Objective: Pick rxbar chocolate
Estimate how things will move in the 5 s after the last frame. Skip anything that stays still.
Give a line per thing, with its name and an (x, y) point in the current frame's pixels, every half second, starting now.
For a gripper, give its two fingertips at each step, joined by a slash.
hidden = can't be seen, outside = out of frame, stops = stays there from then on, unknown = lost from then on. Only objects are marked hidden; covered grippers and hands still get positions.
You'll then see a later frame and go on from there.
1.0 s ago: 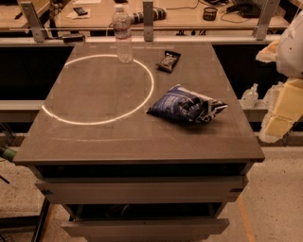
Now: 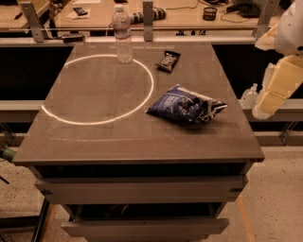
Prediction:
yellow-fingered robot gripper: (259, 116)/(258, 103) (254, 84)/(255, 72) (242, 60)/(244, 50) (226, 46)/(228, 39) (211, 48)/(214, 41) (200, 51)/(202, 43) (195, 54)/(197, 46) (185, 66)/(188, 57) (176, 75)/(180, 65) (174, 72)/(178, 62) (172, 71)/(176, 61)

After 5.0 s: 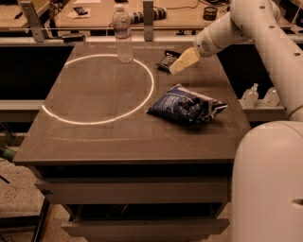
black RXBAR chocolate bar: (169, 61) (169, 61) (169, 61) (169, 61) (168, 61) (166, 62) (163, 62) (164, 60) (167, 53) (163, 44) (156, 49)
yellow-fingered robot gripper: (172, 71)/(176, 61) (166, 71)/(170, 60) (160, 71)/(164, 60) (160, 74)/(164, 63) (160, 75)/(164, 64) (161, 74)/(164, 65) (163, 70)/(164, 65) (164, 68)/(165, 63) (167, 60)/(168, 56) (173, 38)/(173, 35) (175, 29)/(175, 26)

